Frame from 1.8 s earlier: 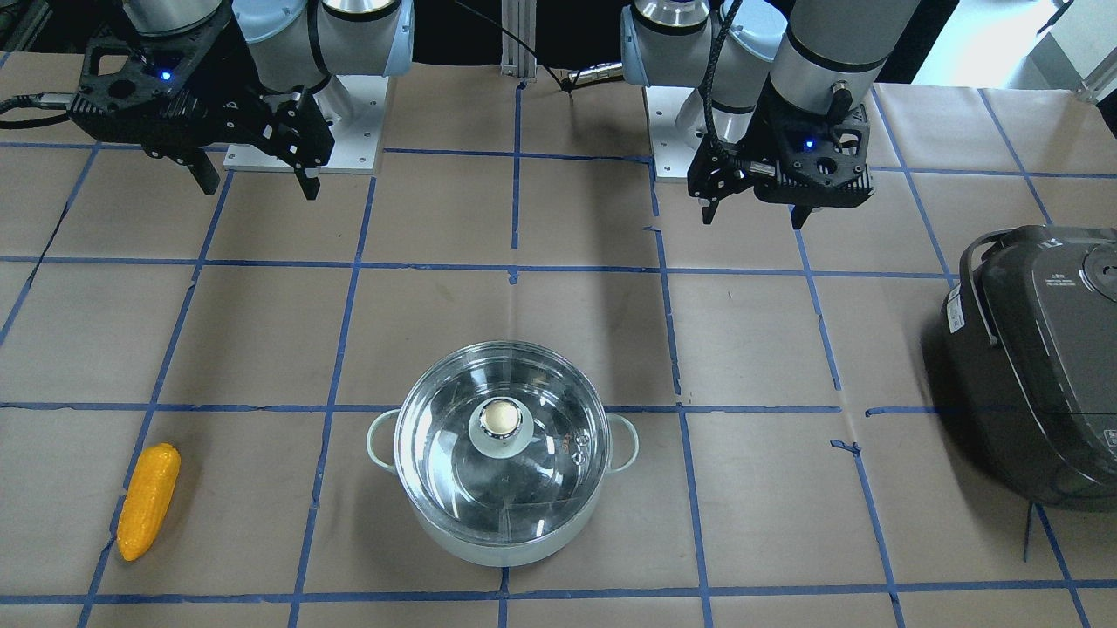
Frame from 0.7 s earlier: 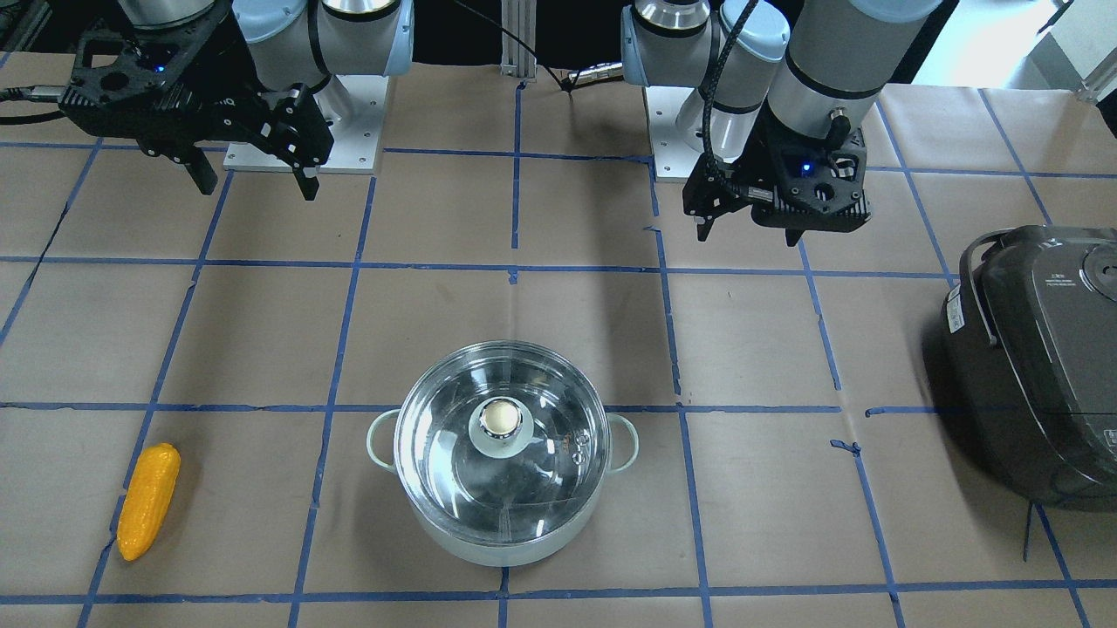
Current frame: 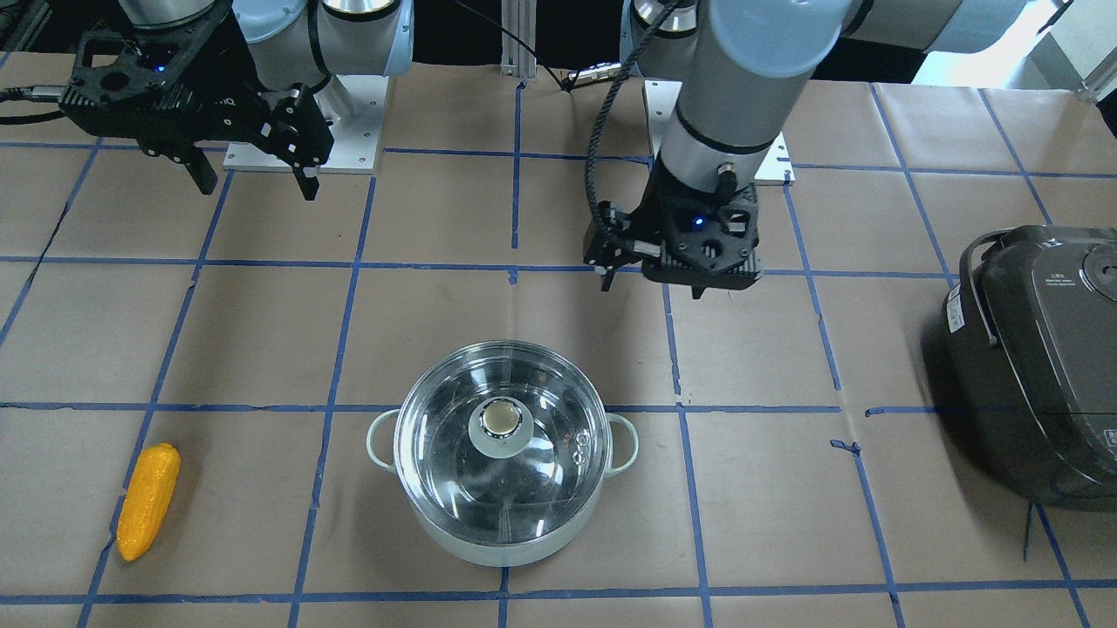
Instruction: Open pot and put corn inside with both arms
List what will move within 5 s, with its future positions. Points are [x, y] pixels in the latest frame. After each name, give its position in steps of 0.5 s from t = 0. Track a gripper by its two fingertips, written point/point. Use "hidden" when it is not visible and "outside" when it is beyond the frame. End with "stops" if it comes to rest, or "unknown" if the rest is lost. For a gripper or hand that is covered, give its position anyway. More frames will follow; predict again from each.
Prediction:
glass pot lid: [501, 438] [501, 438] [501, 438] [501, 438] [501, 438] [501, 438] [543, 401] [614, 361] [719, 402] [781, 439] [778, 469]
yellow corn cob: [148, 501] [148, 501] [148, 501] [148, 501] [148, 501] [148, 501] [148, 501] [149, 501] [154, 503] [155, 505] [188, 501]
robot's left gripper: [623, 329]/[542, 324] [550, 388]/[471, 385] [539, 411]/[462, 410] [539, 417]/[460, 416] [536, 423]/[459, 422] [529, 426]/[466, 425] [525, 399]/[480, 398] [640, 330]/[591, 328] [799, 378]/[753, 377] [802, 438]/[762, 437] [801, 476]/[762, 474]
robot's right gripper: [319, 198]/[226, 193] [320, 198]/[227, 193] [319, 198]/[226, 193] [303, 209]/[211, 201] [229, 270]/[140, 252] [208, 415]/[124, 402] [193, 484]/[113, 475] [175, 492]/[103, 483] [194, 501]/[133, 493] [181, 503]/[151, 499] [217, 498]/[183, 497]

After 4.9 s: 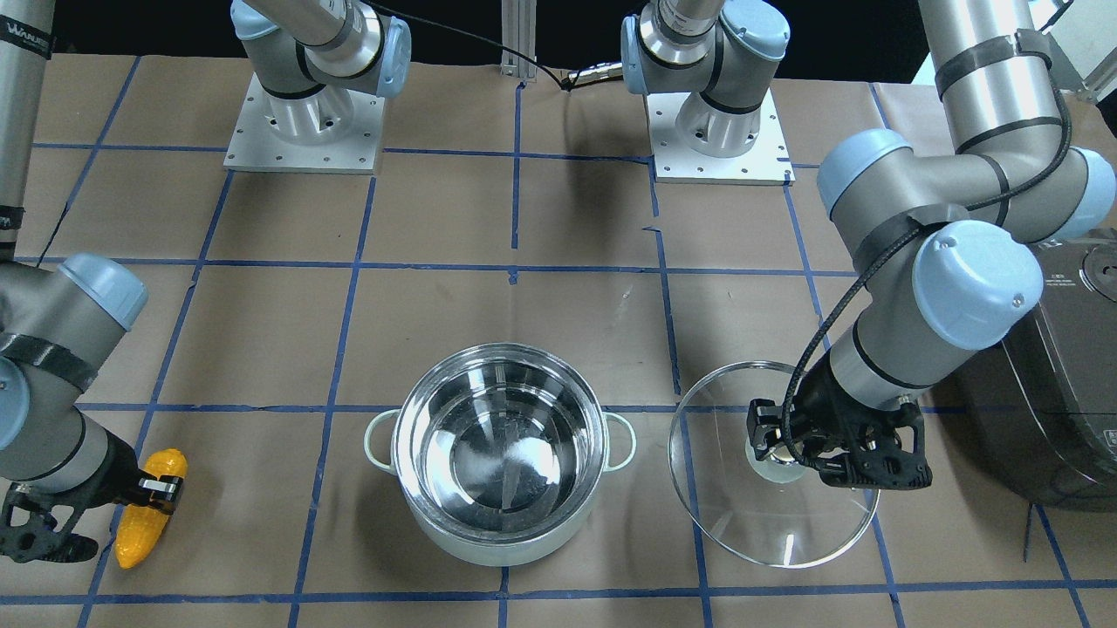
glass pot lid: [775, 462] [793, 497] [799, 518] [793, 526] stops
yellow corn cob: [150, 508] [347, 472] [457, 454] [483, 452] [498, 451] stops
robot's left gripper: [799, 470]/[760, 469] [819, 498]/[781, 497] [824, 515]/[787, 514] [832, 520]/[781, 519] [869, 475]/[796, 474] [868, 338]/[784, 333] [841, 266]/[753, 260] [832, 259]/[745, 252] stops
robot's right gripper: [191, 504]/[158, 501] [396, 457]/[360, 461] [507, 447]/[473, 452] [506, 442]/[476, 445] [514, 444]/[485, 447] [524, 451]/[495, 454] [527, 450]/[489, 454] [544, 428]/[471, 436] [480, 315]/[393, 318] [367, 203]/[274, 193] [359, 206]/[273, 196]

